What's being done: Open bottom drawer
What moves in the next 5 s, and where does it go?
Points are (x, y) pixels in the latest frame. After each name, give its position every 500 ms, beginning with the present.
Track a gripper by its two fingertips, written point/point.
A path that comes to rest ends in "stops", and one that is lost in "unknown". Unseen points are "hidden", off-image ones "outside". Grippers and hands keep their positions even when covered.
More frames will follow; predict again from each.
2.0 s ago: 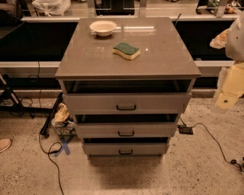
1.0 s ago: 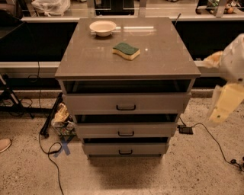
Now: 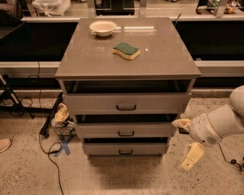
robot gripper with yellow fingers: (173, 123)/(184, 169) (172, 125)/(183, 171) (170, 132)/(180, 175) (167, 138)/(177, 180) (165, 142)/(175, 183) (162, 146)/(171, 186) (157, 149)/(166, 187) (157, 149)/(166, 187) (156, 148)/(165, 185) (154, 147)/(164, 183) (152, 147)/(162, 180)

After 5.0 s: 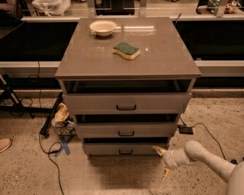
robot gripper with yellow fingers: (152, 147)/(162, 180) (152, 146)/(161, 179) (151, 144)/(160, 175) (150, 142)/(158, 172) (149, 139)/(155, 169) (150, 137)/(153, 166) (151, 137)/(151, 162) (150, 139)/(149, 156) (150, 142)/(149, 155) stops

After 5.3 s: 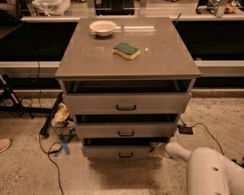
grey drawer with black handle: (125, 149) (125, 149) (125, 149) (125, 149) (125, 149) (125, 150) (125, 153) stops
robot gripper with yellow fingers: (150, 143)/(149, 154) (150, 141)/(149, 157) (150, 139)/(151, 162) (151, 138)/(152, 165) (151, 139)/(151, 163) (153, 143)/(153, 158) (158, 151)/(157, 161) (161, 157)/(161, 166) (161, 156)/(161, 165) (161, 155)/(160, 166) (163, 150)/(161, 172)

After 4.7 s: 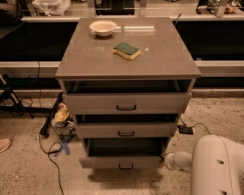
grey drawer with black handle: (125, 154) (125, 154) (125, 154) (125, 154) (125, 154) (125, 154) (125, 154) (125, 156) (125, 158) stops
robot gripper with yellow fingers: (162, 154)/(160, 166) (164, 148)/(161, 175) (162, 146)/(160, 178) (158, 147)/(159, 180) (154, 149)/(157, 181) (152, 149)/(157, 181) (152, 152)/(154, 175) (154, 157)/(155, 171) (156, 161)/(156, 173) (157, 164)/(158, 176) (158, 164)/(158, 177)

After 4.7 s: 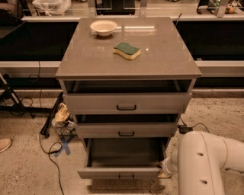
grey drawer with black handle: (125, 160) (125, 160) (125, 160) (125, 160) (125, 160) (125, 160) (125, 160) (125, 161) (125, 163) (125, 165) (125, 166)
robot gripper with yellow fingers: (158, 164)/(158, 176) (158, 164)/(158, 177) (158, 165)/(158, 177) (158, 165)/(158, 177) (159, 161)/(160, 183) (159, 157)/(162, 190) (157, 161)/(160, 191) (155, 167)/(158, 190) (155, 172)/(158, 189) (155, 176)/(158, 188) (156, 177)/(158, 189)

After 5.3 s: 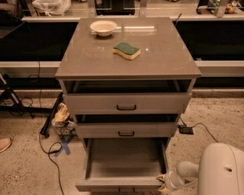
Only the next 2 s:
robot gripper with yellow fingers: (157, 178)/(159, 190) (157, 178)/(159, 190) (158, 173)/(164, 193) (160, 167)/(170, 193) (162, 165)/(174, 193)

